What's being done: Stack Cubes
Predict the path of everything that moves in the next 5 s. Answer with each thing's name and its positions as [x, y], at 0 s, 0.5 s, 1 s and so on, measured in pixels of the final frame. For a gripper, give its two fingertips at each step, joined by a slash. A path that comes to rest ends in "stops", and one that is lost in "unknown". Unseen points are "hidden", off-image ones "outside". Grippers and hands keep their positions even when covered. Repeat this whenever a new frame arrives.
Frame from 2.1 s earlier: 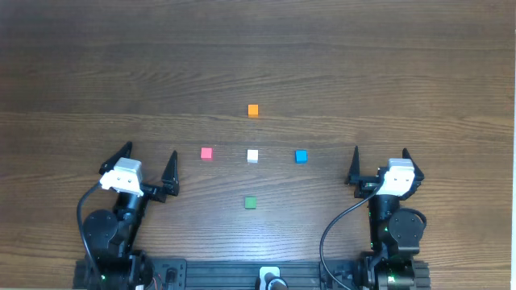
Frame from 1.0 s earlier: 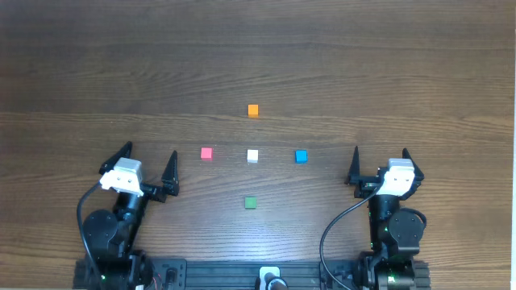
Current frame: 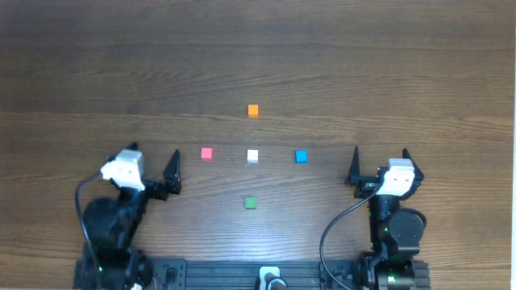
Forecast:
robot's left gripper: [140, 143]/[179, 149] [183, 121]/[221, 122] [196, 144]/[231, 141] [192, 156]/[224, 154] [202, 155]/[220, 155] [201, 153]/[217, 153] [203, 152]/[215, 152] [206, 151]/[214, 150] [243, 135]/[251, 135] [257, 142]/[265, 141] [251, 147]/[259, 147]

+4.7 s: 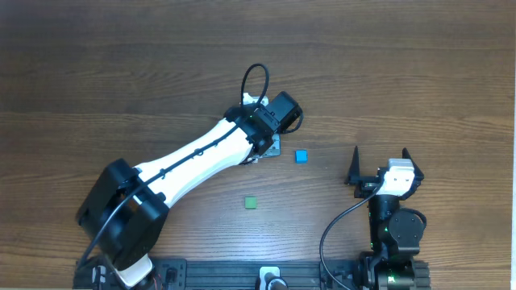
robot's left gripper: [255, 142]/[263, 141] [252, 147]/[259, 147] [252, 149]/[259, 149] [251, 151]/[259, 151] [251, 151]/[259, 151] [251, 151]/[259, 150] [250, 151]/[261, 150] [249, 151]/[262, 150] [245, 146]/[272, 144] [244, 78]/[271, 73] [248, 101]/[271, 99]

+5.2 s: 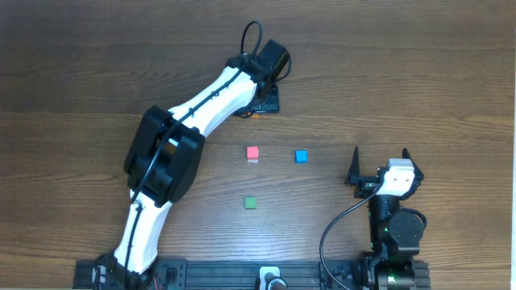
robot's left gripper: [248, 105]/[271, 103] [247, 109]/[269, 107] [250, 110]/[263, 109] [253, 111]/[260, 110] [253, 104]/[260, 103] [255, 139]/[263, 138] [254, 145]/[262, 144] [252, 148]/[260, 147] stops

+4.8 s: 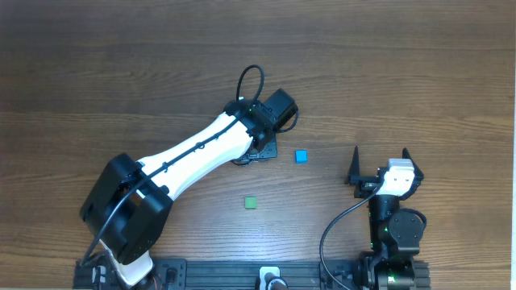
robot's left gripper: [252, 150]/[260, 149] [249, 150]/[262, 149] [243, 136]/[273, 131] [167, 60]/[200, 42] [80, 66]/[118, 49] [85, 135]/[127, 129] [112, 138]/[155, 140] [127, 144]/[167, 147] stops
robot's right gripper: [358, 149]/[402, 150] [358, 149]/[402, 150] [358, 149]/[402, 150] [358, 149]/[402, 150] [358, 148]/[402, 150] [358, 149]/[402, 150] [358, 149]/[402, 150] [358, 149]/[402, 150] [358, 149]/[402, 150] [351, 144]/[394, 142] [324, 160]/[358, 140]

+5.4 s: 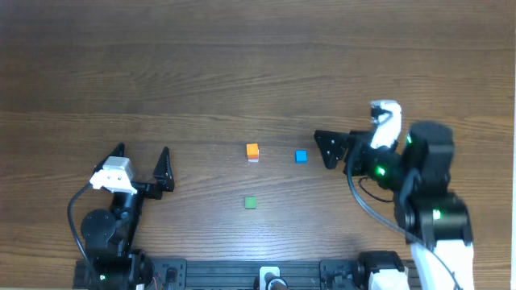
robot's right gripper: [317, 133]/[349, 132] [256, 178]/[293, 171] [235, 205]/[274, 203] [236, 203]/[272, 205] [235, 202]/[269, 199] [238, 203]/[267, 200] [246, 202]/[258, 201] [248, 202]/[254, 201] [249, 191]/[255, 191] [256, 141]/[262, 140] [248, 148]/[254, 147]

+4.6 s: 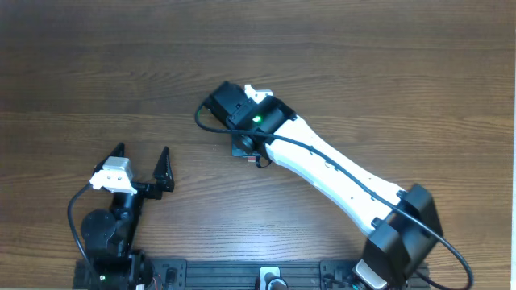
robot's right gripper: [254, 142]/[261, 141] [248, 147]/[255, 147] [250, 144]/[256, 143] [249, 146]/[255, 145] [247, 145]/[254, 144] [249, 144]/[255, 143] [249, 144]/[256, 143] [249, 146]/[255, 145] [249, 146]/[257, 146] [241, 148]/[264, 146] [235, 124]/[274, 122]

